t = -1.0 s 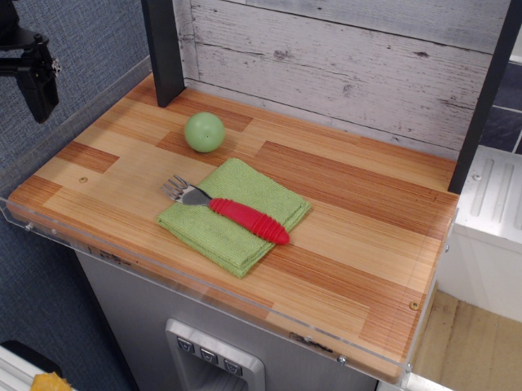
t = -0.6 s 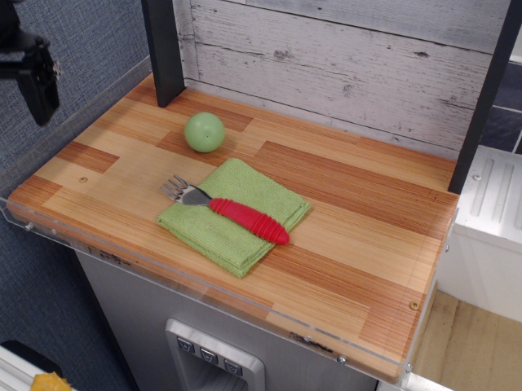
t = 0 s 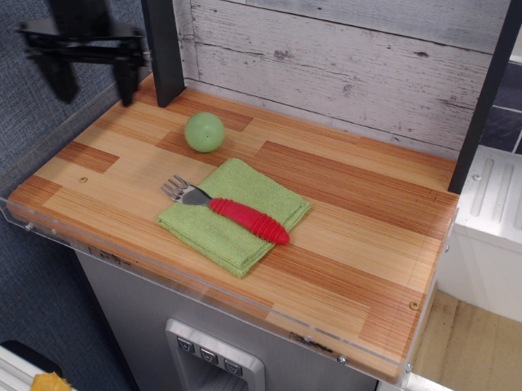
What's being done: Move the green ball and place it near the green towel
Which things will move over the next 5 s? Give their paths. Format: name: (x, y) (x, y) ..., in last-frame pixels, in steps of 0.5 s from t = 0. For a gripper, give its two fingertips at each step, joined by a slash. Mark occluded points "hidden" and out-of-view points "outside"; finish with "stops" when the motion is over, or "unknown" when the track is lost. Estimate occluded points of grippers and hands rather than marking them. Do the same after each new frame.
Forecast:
green ball: (205, 132) (205, 132) (205, 132) (205, 132) (209, 131) (210, 130) (212, 127) (229, 129) (271, 154) (327, 203) (331, 228)
black gripper: (68, 103)/(127, 106) (125, 104)/(183, 106) (156, 120)/(210, 116) (177, 131)/(227, 125) (185, 142)/(235, 137) (187, 148)/(236, 144) (190, 145)/(238, 141) (204, 146)/(256, 145) (241, 169)/(298, 173) (293, 214)/(354, 229) (296, 240)/(357, 256)

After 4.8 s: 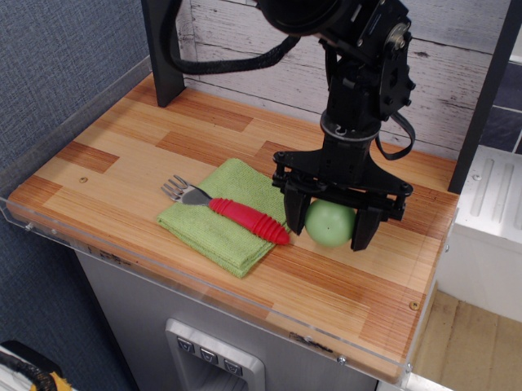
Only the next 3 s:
green ball: (330, 222) (332, 237) (325, 242) stops
black gripper: (295, 235)/(356, 250) (297, 248)/(358, 265) (291, 252)/(353, 268) (285, 253)/(349, 269) (279, 244)/(345, 259) (264, 226)/(334, 239) (224, 184)/(294, 193)

